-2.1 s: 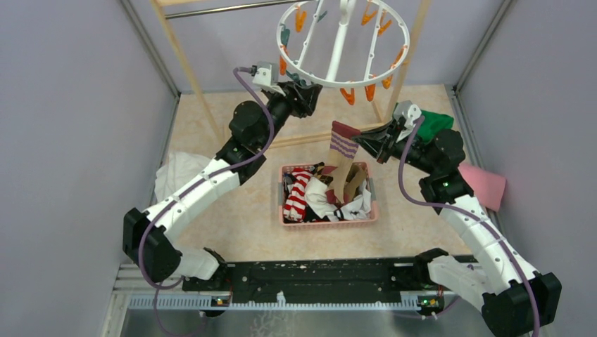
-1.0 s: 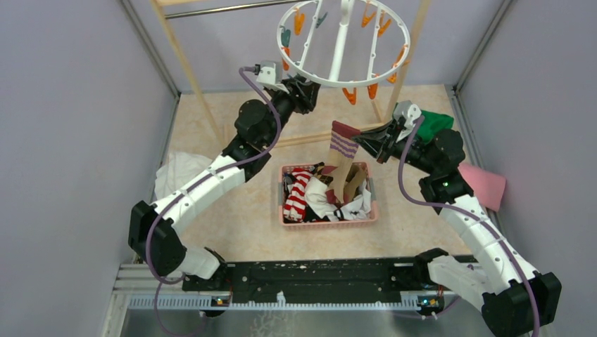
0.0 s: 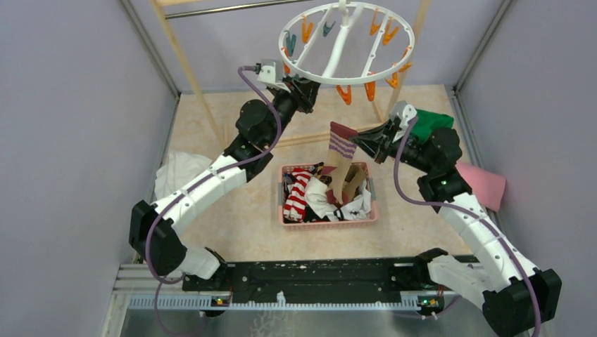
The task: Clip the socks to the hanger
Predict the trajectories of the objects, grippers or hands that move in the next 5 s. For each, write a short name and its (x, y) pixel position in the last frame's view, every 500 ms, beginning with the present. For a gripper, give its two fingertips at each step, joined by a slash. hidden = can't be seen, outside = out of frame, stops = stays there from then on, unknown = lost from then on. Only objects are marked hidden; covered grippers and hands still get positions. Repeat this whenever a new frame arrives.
tan sock with maroon striped cuff: (340, 159) (334, 147) (328, 135) (326, 134) (324, 132) (324, 131) (328, 131) (326, 131) (327, 129) (324, 132) (324, 133)
robot's right gripper: (349, 136)/(349, 135) (335, 119)/(336, 118) (332, 110)/(333, 110) (327, 106)/(328, 105) (325, 103)/(326, 102) (323, 103)/(324, 102) (327, 102)/(327, 101) (325, 102)/(326, 101) (326, 101)/(326, 100) (323, 104)/(324, 104) (323, 107)/(324, 106)

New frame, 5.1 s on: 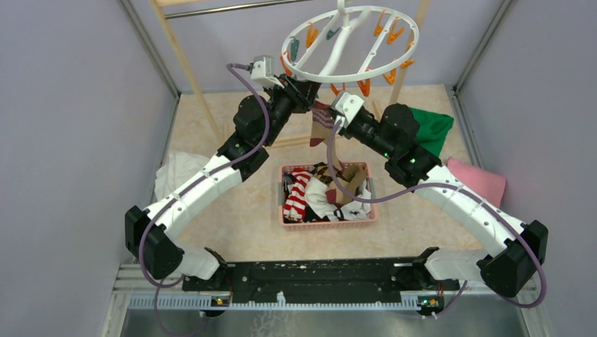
tan sock with maroon striped cuff: (324, 133) (321, 133) (322, 130) (321, 129) (321, 126) (320, 126) (320, 125) (317, 126) (309, 125) (307, 125) (305, 120)
white round clip hanger: (350, 45) (351, 45) (351, 45) (351, 45) (349, 44) (348, 44) (345, 44) (340, 42) (350, 30) stops
robot's left gripper: (313, 79)/(317, 79) (313, 81)/(317, 80) (313, 81)/(317, 80) (313, 81)/(317, 80) (311, 80)/(316, 79) (311, 78)/(315, 77) (308, 79)/(318, 76) (299, 81)/(318, 76) (279, 97)/(300, 98) (267, 144)/(286, 150) (289, 175)/(303, 178)
robot's right gripper: (323, 107)/(324, 106) (321, 108)/(321, 107) (319, 99)/(319, 98) (319, 99)/(319, 98) (318, 99)/(318, 98) (319, 95)/(319, 94) (319, 96)/(319, 95) (316, 100)/(322, 92) (325, 125)/(339, 102) (350, 171)/(361, 148) (358, 190)/(368, 177)

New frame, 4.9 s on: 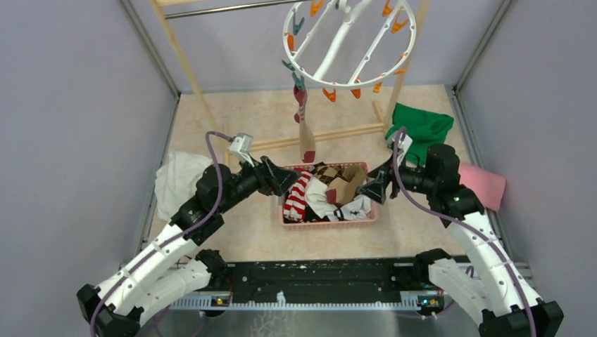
tan sock with maroon striped cuff: (338, 190) (338, 190) (338, 190) (338, 190) (338, 189) (336, 185) (328, 171) (315, 184) (309, 192) (306, 181) (324, 165)
robot's left gripper: (284, 169)/(300, 173) (302, 186)/(314, 188) (324, 192)/(339, 201) (332, 178)/(341, 186) (326, 190)/(329, 193) (330, 179)/(330, 179) (329, 163)/(329, 163) (298, 189)/(298, 189) (289, 201)/(293, 202) (309, 165)/(309, 165) (325, 151)/(325, 151)
robot's right gripper: (358, 188)/(367, 174) (360, 194)/(369, 182) (364, 191)/(372, 181) (366, 187)/(374, 177) (366, 186)/(375, 177) (366, 187)/(374, 177) (366, 201)/(368, 180) (356, 203)/(357, 182) (340, 208)/(339, 194) (329, 196)/(328, 175) (324, 178)/(326, 164)

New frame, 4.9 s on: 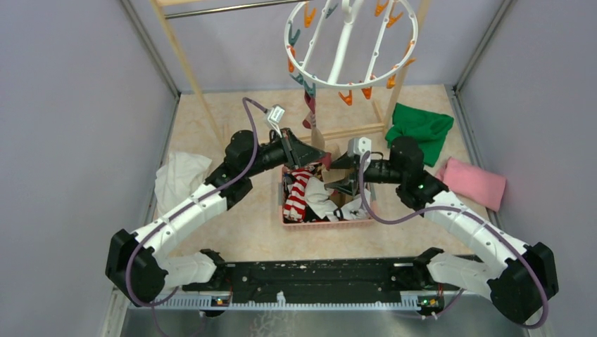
tan sock with maroon striped cuff: (324, 165) (324, 163) (329, 163) (337, 160) (339, 161) (338, 161) (337, 159) (333, 161) (324, 179) (326, 177) (327, 175)
robot's left gripper: (324, 152)/(324, 152) (326, 150)/(326, 150) (331, 151)/(331, 151) (302, 161)/(310, 173) (312, 178)/(321, 186) (326, 178)/(330, 181) (329, 176)/(329, 176) (320, 161)/(320, 161) (323, 155)/(323, 155) (327, 152)/(327, 152) (328, 150)/(328, 150)
robot's right gripper: (324, 184)/(325, 167) (324, 166)/(332, 152) (333, 153)/(333, 152) (347, 152)/(347, 151) (347, 156)/(347, 156) (347, 155)/(347, 155) (347, 156)/(347, 156) (348, 155)/(357, 134) (343, 186)/(342, 156) (333, 169)/(336, 152) (333, 162)/(337, 149)

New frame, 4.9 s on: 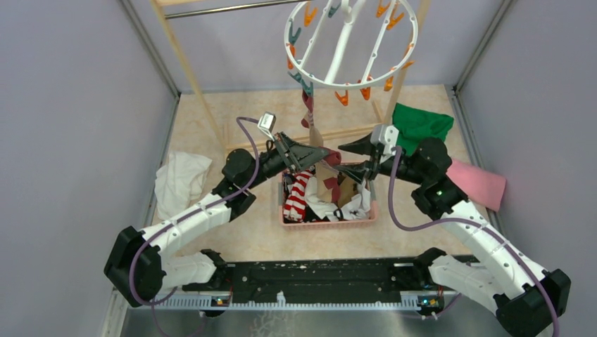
tan sock with maroon striped cuff: (327, 175) (329, 174) (336, 182) (336, 188) (338, 189) (333, 189) (332, 188) (333, 186) (336, 181) (349, 175) (367, 167)
robot's left gripper: (328, 150)/(328, 150) (326, 149)/(326, 147) (298, 152)/(306, 178) (324, 163)/(325, 190) (332, 177)/(332, 178) (323, 175)/(323, 175) (325, 173)/(325, 173) (324, 170)/(324, 170) (319, 151)/(320, 153) (305, 136)/(316, 146) (305, 110)/(318, 114)
robot's right gripper: (332, 164)/(337, 148) (335, 159)/(335, 158) (343, 174)/(343, 172) (341, 186)/(341, 184) (342, 186)/(341, 184) (345, 196)/(343, 176) (343, 186)/(341, 174) (342, 180)/(341, 175) (344, 171)/(344, 170) (352, 164)/(352, 163) (371, 137)/(371, 136)

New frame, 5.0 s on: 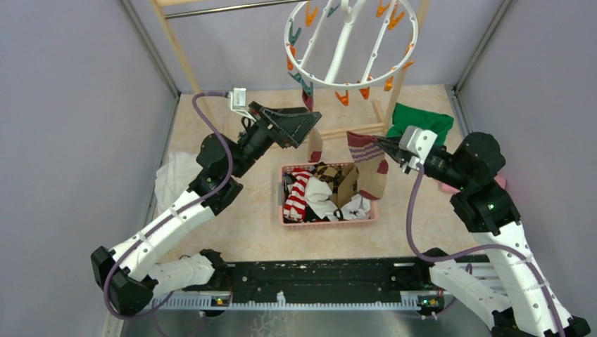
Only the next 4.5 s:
tan sock with maroon striped cuff: (368, 166) (365, 162) (359, 164) (360, 163) (360, 164) (361, 163) (362, 162) (361, 162) (360, 160) (361, 156)
robot's left gripper: (306, 109)/(319, 113) (324, 116)/(342, 116) (327, 112)/(344, 108) (329, 114)/(351, 109) (332, 104)/(353, 99) (333, 97)/(352, 92) (334, 92)/(350, 88) (341, 90)/(347, 89) (342, 92)/(347, 91) (332, 93)/(342, 90)
robot's right gripper: (371, 137)/(372, 136) (379, 130)/(380, 129) (368, 142)/(368, 141) (367, 140)/(368, 139) (368, 139)/(369, 139) (369, 139)/(370, 138) (370, 139)/(370, 138) (370, 138)/(370, 137) (366, 133)/(367, 132) (365, 123)/(365, 122)

